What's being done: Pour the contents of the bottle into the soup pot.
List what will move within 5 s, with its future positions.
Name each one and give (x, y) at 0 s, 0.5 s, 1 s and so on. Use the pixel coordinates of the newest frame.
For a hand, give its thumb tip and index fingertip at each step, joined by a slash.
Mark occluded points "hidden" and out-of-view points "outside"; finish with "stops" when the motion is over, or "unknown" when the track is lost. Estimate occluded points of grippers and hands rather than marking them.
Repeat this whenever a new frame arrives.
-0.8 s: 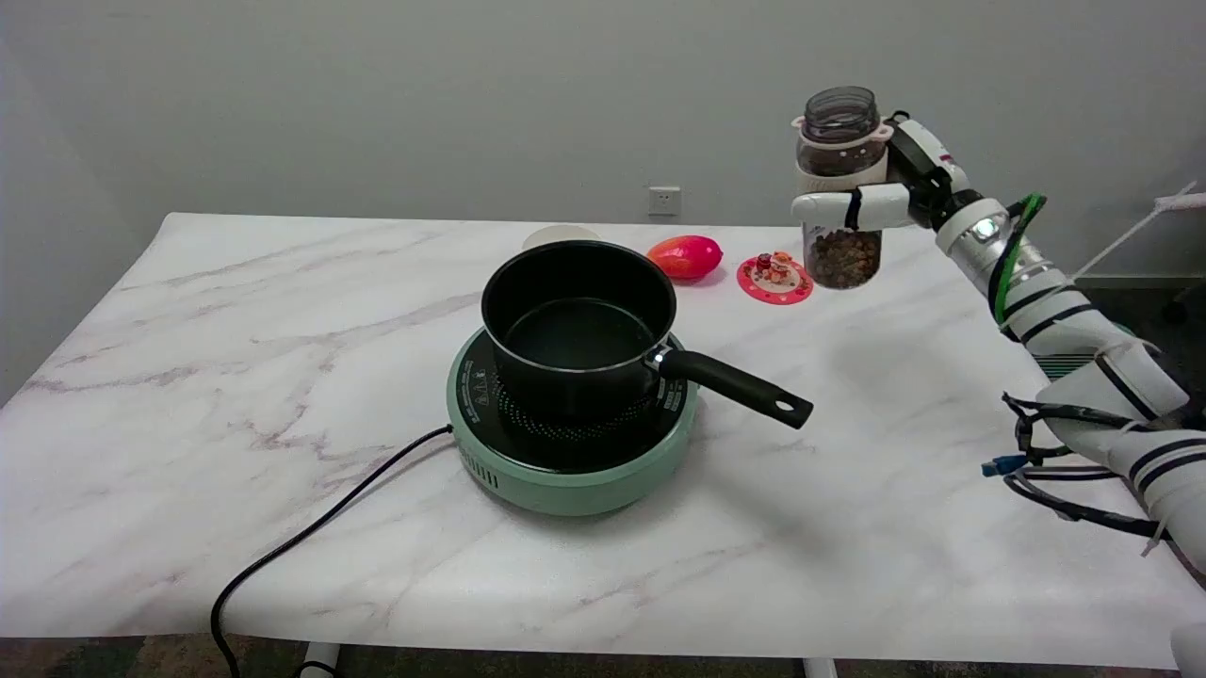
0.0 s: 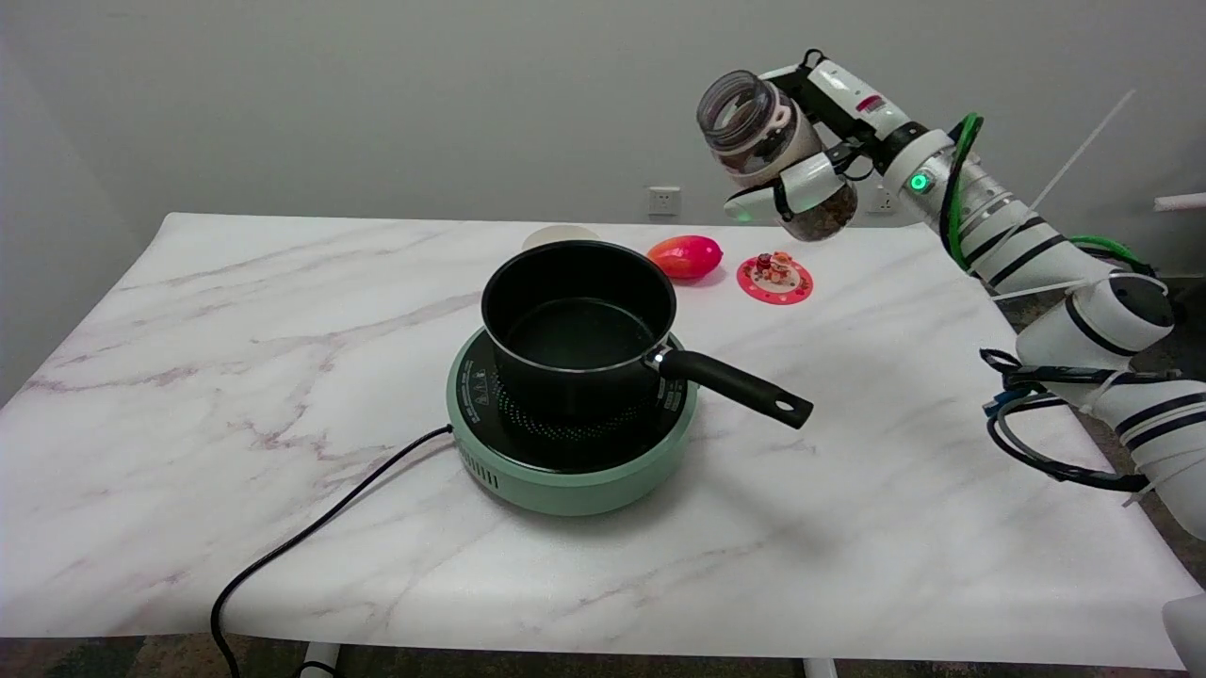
clear bottle of beans: (776, 156) (751, 175) (728, 180) (701, 179) (685, 179) (693, 185) (700, 188) (707, 179) (713, 169) (690, 161) (672, 154)
white five-fingered robot hand: (726, 207)/(748, 111) (713, 237)/(709, 133) (704, 246)/(682, 145) (689, 250)/(653, 154) (678, 255)/(631, 163) (688, 263)/(631, 176) (697, 268)/(632, 185) (704, 259)/(637, 178) (711, 250)/(642, 171) (694, 241)/(617, 163) (681, 233)/(599, 156)

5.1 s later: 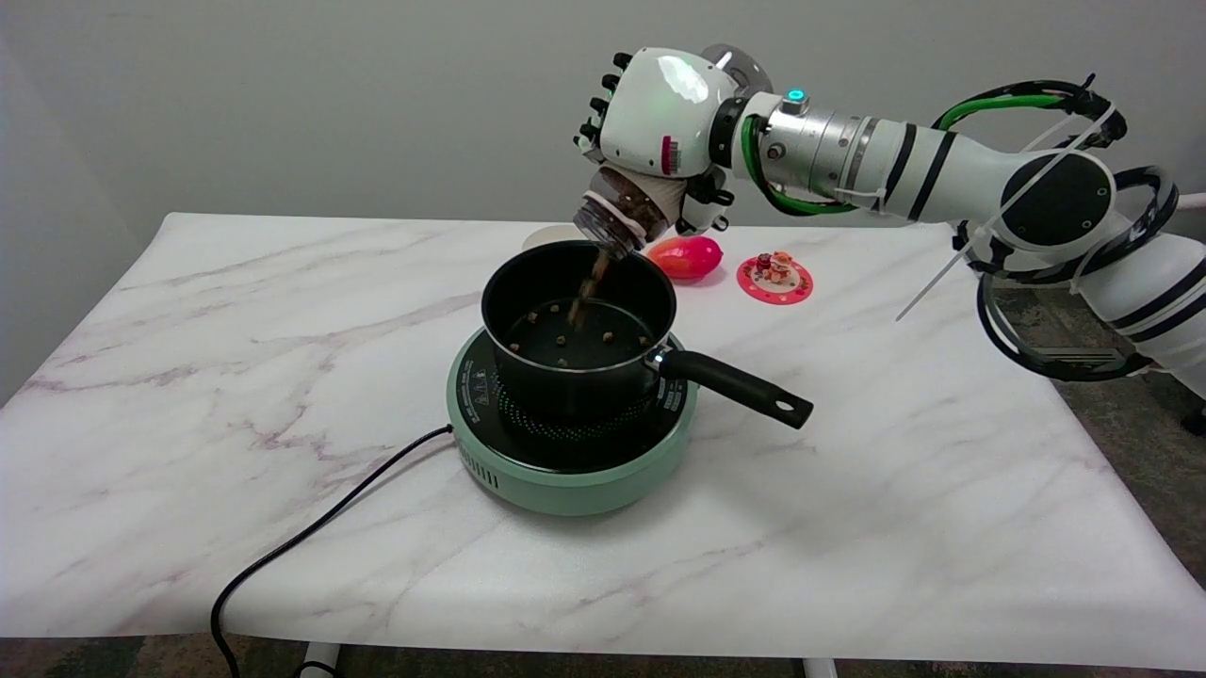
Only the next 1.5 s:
clear bottle of beans: (669, 153) (669, 139) (673, 131) (675, 126)
white five-fingered robot hand: (678, 232)/(596, 154) (680, 218)/(596, 147) (684, 210)/(598, 141) (686, 205)/(599, 137)

